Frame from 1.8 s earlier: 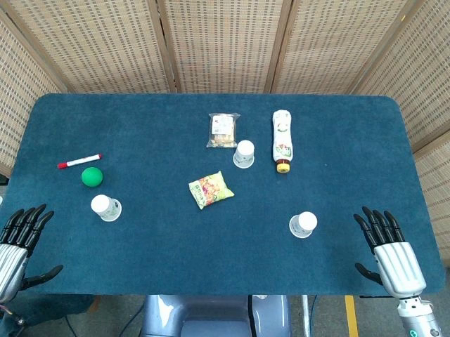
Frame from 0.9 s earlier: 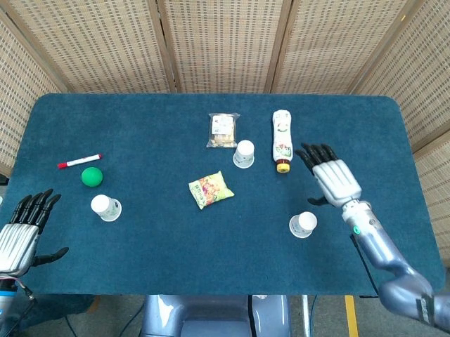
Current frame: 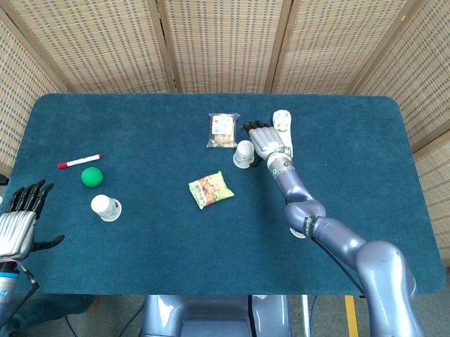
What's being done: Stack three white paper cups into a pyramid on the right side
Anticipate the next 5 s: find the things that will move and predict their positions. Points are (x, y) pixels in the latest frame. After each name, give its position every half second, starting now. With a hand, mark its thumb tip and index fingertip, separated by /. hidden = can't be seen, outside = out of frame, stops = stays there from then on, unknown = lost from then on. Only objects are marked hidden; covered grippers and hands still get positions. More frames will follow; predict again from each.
white paper cup: (244, 154) (243, 154) (231, 162) (232, 181) (258, 215) (272, 225) (279, 226) stops
left hand: (64, 237)/(53, 184) (63, 234)/(52, 183) (67, 239)/(58, 186) (70, 244)/(63, 191) (72, 252)/(65, 197) (72, 255)/(67, 201) (72, 254)/(65, 200) (72, 256)/(65, 201) (71, 236)/(69, 183) (98, 218)/(114, 176) (98, 220)/(108, 193)
right hand: (251, 166)/(242, 127) (244, 164)/(239, 139) (231, 170)/(226, 148) (232, 189)/(225, 169) (259, 225)/(247, 205) (273, 234)/(262, 214) (283, 240)/(265, 214) (290, 244)/(264, 204) (336, 223)/(323, 175) (361, 247)/(362, 199) (366, 251)/(368, 201)

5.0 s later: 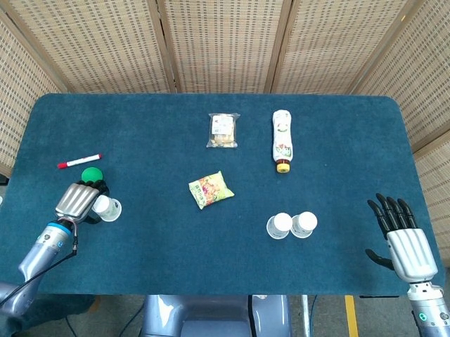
white paper cup: (106, 208) (140, 209) (179, 216) (218, 228) (227, 230) (227, 230) (227, 230) (227, 230) (227, 230) (227, 231) (225, 227)
left hand: (98, 220)/(108, 193) (129, 220)/(141, 197) (167, 225)/(182, 205) (206, 234)/(225, 218) (198, 219)/(226, 183) (112, 204)/(116, 152) (90, 218)/(87, 165) (76, 226)/(69, 173) stops
right hand: (366, 251)/(368, 201) (367, 249)/(370, 199) (369, 248)/(372, 198) (374, 245)/(380, 195) (373, 248)/(378, 197) (363, 244)/(359, 195) (297, 240)/(275, 198) (251, 240)/(219, 204) (238, 243)/(211, 211) (233, 242)/(215, 218) (229, 237)/(217, 217)

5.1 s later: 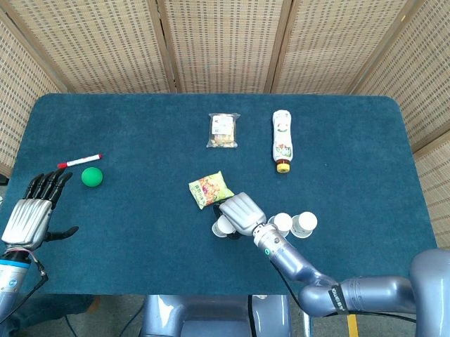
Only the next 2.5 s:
white paper cup: (224, 225) (261, 196) (299, 214) (300, 216) (301, 219) (302, 220)
right hand: (228, 236)/(217, 216) (264, 208)/(256, 185) (300, 224)/(295, 202) (301, 226)/(296, 204) (302, 230)/(291, 198) (312, 233)/(297, 186)

